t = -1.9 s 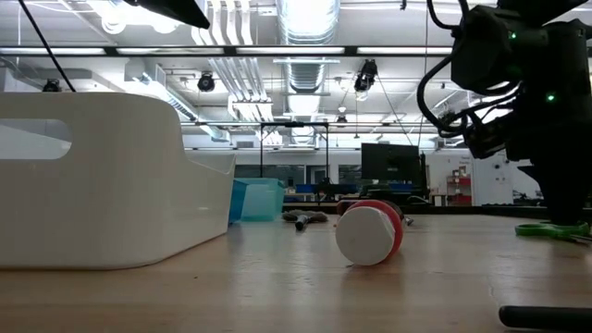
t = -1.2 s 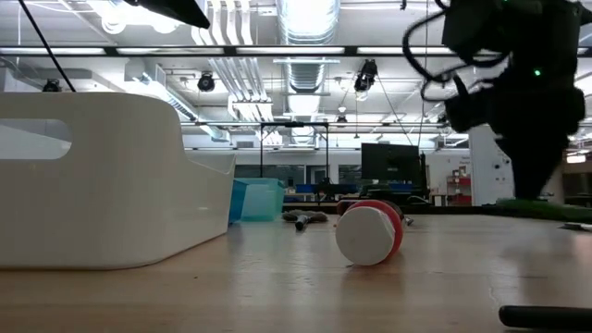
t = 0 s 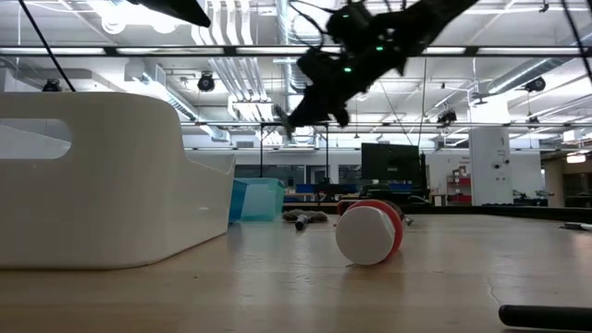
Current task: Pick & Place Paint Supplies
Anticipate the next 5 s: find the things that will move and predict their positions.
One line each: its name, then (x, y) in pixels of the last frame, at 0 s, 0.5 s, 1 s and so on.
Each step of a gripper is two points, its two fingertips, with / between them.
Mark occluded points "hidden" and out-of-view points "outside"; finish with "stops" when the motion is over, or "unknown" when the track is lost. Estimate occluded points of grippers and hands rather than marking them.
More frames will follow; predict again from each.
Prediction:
green-handled scissors: (284, 122) (252, 147) (247, 155) (248, 151) hidden hidden hidden hidden hidden hidden hidden
robot's left gripper: (204, 23)/(210, 24) (207, 23)/(212, 24) (207, 23)/(213, 24) (207, 23)/(213, 24) (207, 23)/(213, 24) (211, 25)/(217, 25) (214, 23)/(220, 22) (219, 16)/(224, 15) stops
robot's right gripper: (283, 125)/(283, 125) (254, 149)/(254, 149) (252, 157)/(252, 157) (252, 153)/(252, 153) (250, 150)/(255, 155) (283, 127)/(286, 135) (356, 102)/(349, 114) (392, 78)/(378, 90) (381, 103)/(375, 111) (372, 150)/(377, 153) (369, 184)/(379, 186)

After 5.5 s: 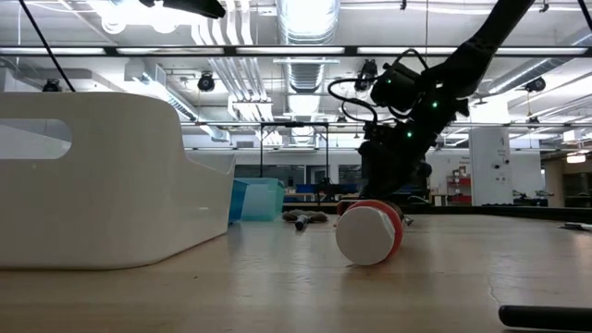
red paint bottle with white cap: (362, 209) (362, 209) (362, 209) (345, 186) (345, 112) (346, 38) (347, 21) (349, 18) (351, 18) (352, 21) (347, 12)
robot's left gripper: (219, 15)/(224, 14) (219, 15)/(224, 14) (219, 15)/(225, 14) (229, 17)/(232, 16) outside outside outside outside/(325, 3) outside/(325, 2) (326, 2)/(325, 5) outside
robot's right gripper: (366, 201)/(376, 201) (372, 210)/(382, 210) (373, 218)/(380, 218) (359, 187)/(362, 190) (364, 76)/(361, 86) (376, 42)/(369, 55) (377, 31)/(369, 45) (376, 30)/(368, 44) (377, 32)/(369, 46) (382, 16)/(362, 46) outside/(361, 16)

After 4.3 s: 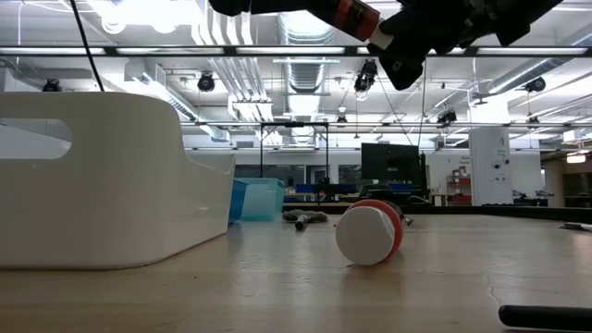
red paint bottle with white cap: (352, 18) (351, 20) (342, 0) hidden hidden hidden hidden hidden hidden hidden hidden
robot's left gripper: (326, 1)/(325, 3) outside outside outside outside outside outside outside stops
robot's right gripper: (378, 31)/(369, 45) outside/(358, 30) (378, 7)/(374, 4) outside outside outside outside outside outside outside outside

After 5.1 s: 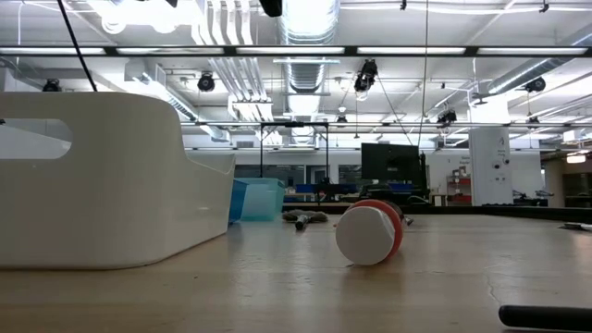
red paint bottle with white cap: hidden hidden hidden hidden hidden (303, 49) (268, 84) (242, 111) (232, 124) (223, 137) (220, 139)
robot's left gripper: outside outside outside outside outside (241, 34)/(248, 12) (170, 67)/(199, 66) (162, 78)/(189, 86) (161, 84)/(185, 93) (158, 93)/(181, 105) (141, 102)/(163, 116)
robot's right gripper: outside outside outside outside outside (337, 19)/(336, 21) (281, 61)/(279, 63) (255, 94)/(252, 96) (243, 108)/(239, 110) (239, 112)/(235, 114) (235, 114)/(232, 116)

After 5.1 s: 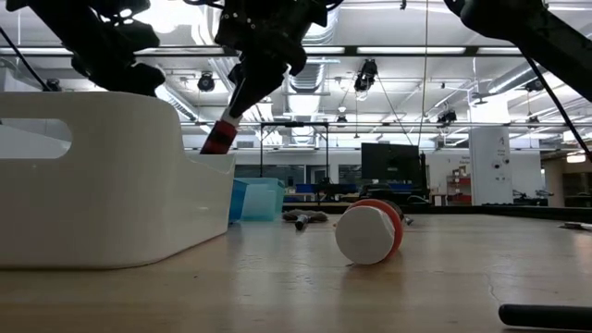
red paint bottle with white cap: (219, 140) (220, 143) (221, 146) (223, 149) (225, 157) (228, 167) (234, 172) (236, 177) (227, 184) stops
robot's left gripper: (139, 101)/(161, 115) (134, 92)/(160, 104) (133, 83)/(162, 90) stops
robot's right gripper: (235, 114)/(231, 116) (234, 112)/(231, 114) (230, 116)/(227, 118) (238, 130)/(234, 131) (241, 137)/(237, 138) (240, 145)/(236, 145) (247, 154)/(243, 155) (246, 153)/(238, 153) (244, 142)/(236, 143) (243, 136)/(236, 137) (243, 136)/(236, 137)

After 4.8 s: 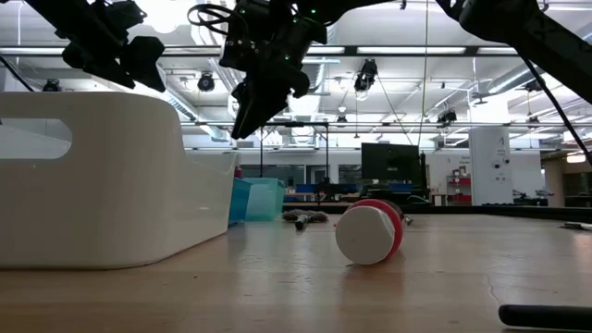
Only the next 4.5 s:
robot's left gripper: (136, 86)/(164, 91) (136, 86)/(164, 91) (136, 86)/(164, 91) (136, 87)/(164, 91) (138, 89)/(165, 93) (141, 95)/(166, 97) (161, 88)/(187, 77) (174, 60)/(200, 49) (176, 67)/(201, 58) (205, 95)/(217, 94)
robot's right gripper: (243, 136)/(236, 137) (243, 136)/(236, 137) (243, 136)/(236, 137) (244, 132)/(237, 133) (303, 102)/(294, 114) (365, 47)/(355, 60) (430, 39)/(420, 55) (434, 22)/(419, 38) (432, 13)/(417, 29) (448, 21)/(426, 38)

